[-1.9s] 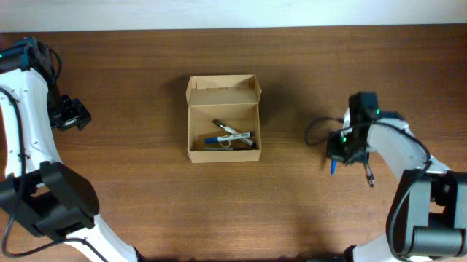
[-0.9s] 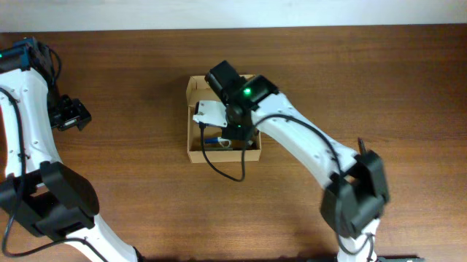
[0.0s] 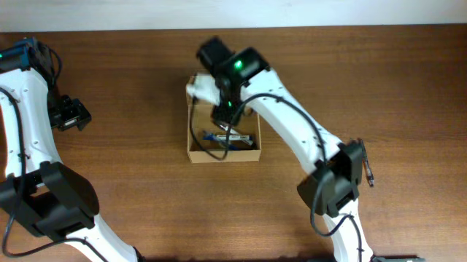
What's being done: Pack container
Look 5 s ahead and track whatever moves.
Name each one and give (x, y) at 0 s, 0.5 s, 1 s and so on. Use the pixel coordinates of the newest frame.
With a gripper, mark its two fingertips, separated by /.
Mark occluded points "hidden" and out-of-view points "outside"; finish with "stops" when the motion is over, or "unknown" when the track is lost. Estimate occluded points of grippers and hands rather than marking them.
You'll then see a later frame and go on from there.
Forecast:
black pen: (366, 162) (366, 162) (366, 162) (366, 162) (366, 162) (366, 162) (335, 105) hidden (232, 133) (230, 140) (229, 141)
robot's right gripper: (223, 119)/(231, 99) (290, 64)/(313, 47) (365, 118)/(389, 122) (356, 146)/(377, 150) (359, 161)/(371, 161) (365, 162)/(366, 162) (326, 96)/(326, 96) (214, 100)/(214, 99) (226, 131)/(226, 131) (225, 142)/(225, 134) (219, 108)/(220, 105)

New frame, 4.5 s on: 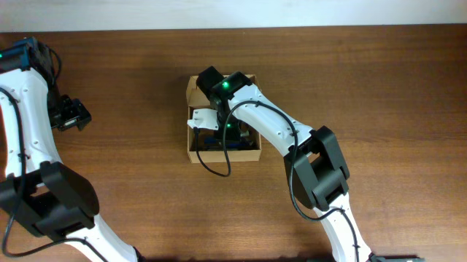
cardboard box with hinged lid: (223, 119) (223, 119) (223, 119) (223, 119) (223, 119) (223, 119) (223, 112) (225, 104) (214, 113) (214, 119) (215, 121)
robot's left gripper: (41, 151)/(81, 132) (41, 151)/(81, 133) (51, 136)/(86, 116) (117, 71)/(117, 71) (165, 91)/(165, 91) (187, 96)/(187, 96) (196, 80)/(196, 80) (194, 49)/(194, 49) (191, 51)/(191, 51) (181, 59)/(181, 59) (150, 76)/(150, 76)
robot's right gripper: (225, 142)/(225, 134) (219, 108)/(220, 105) (264, 26)/(264, 26) (294, 48)/(294, 48) (266, 94)/(266, 94) (263, 102)/(263, 102) (256, 85)/(256, 85) (252, 78)/(252, 78) (248, 63)/(248, 63) (252, 64)/(252, 64) (279, 68)/(279, 68)

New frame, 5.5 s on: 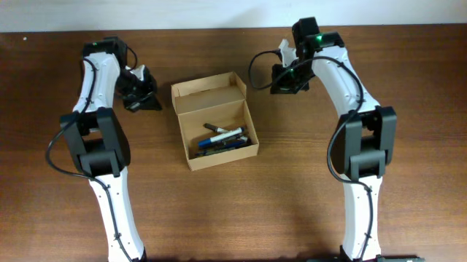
cardboard box with hinged lid: (215, 121) (218, 116) (217, 103) (217, 113) (216, 123) (215, 131) stops
robot's left gripper: (163, 108)/(163, 108) (188, 87)/(188, 87) (189, 56)/(189, 56) (187, 55)/(187, 55) (183, 78)/(183, 78) (195, 90)/(195, 90) (184, 126)/(184, 126) (184, 123)/(184, 123) (122, 68)/(122, 68) (106, 152)/(107, 152) (87, 216)/(107, 212)
robot's right gripper: (271, 91)/(271, 91) (257, 94)/(257, 94) (246, 91)/(246, 91) (242, 69)/(242, 69) (236, 85)/(236, 85) (242, 103)/(242, 103) (243, 122)/(243, 122) (242, 115)/(242, 115) (297, 42)/(297, 42) (392, 88)/(392, 88) (379, 190)/(379, 190)

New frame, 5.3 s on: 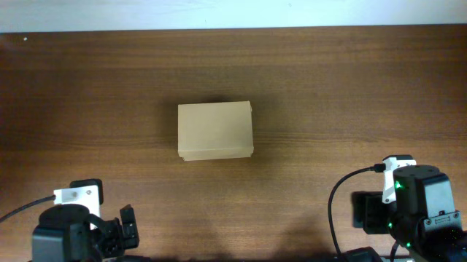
robot's left gripper: (79, 218)/(130, 209) (79, 218)/(130, 210) (79, 218)/(130, 210) (79, 218)/(130, 210) (79, 218)/(130, 210) (79, 218)/(130, 210) (79, 218)/(130, 210) (79, 218)/(130, 210) (71, 198)/(123, 187) (74, 153)/(121, 141) (92, 165)/(133, 153)
robot's right gripper: (351, 197)/(394, 196) (348, 197)/(395, 196) (348, 197)/(395, 196) (373, 154)/(423, 161) (358, 160)/(400, 169) (339, 165)/(377, 170) (336, 166)/(372, 171) stops

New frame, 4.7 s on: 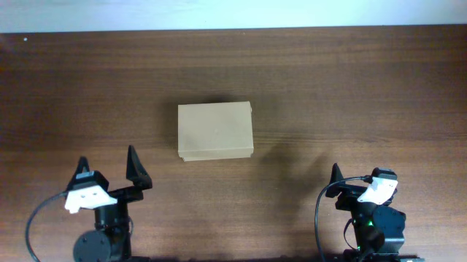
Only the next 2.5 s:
robot's left gripper: (86, 159)/(130, 147) (96, 166)/(136, 154) (103, 169)/(141, 158) stops

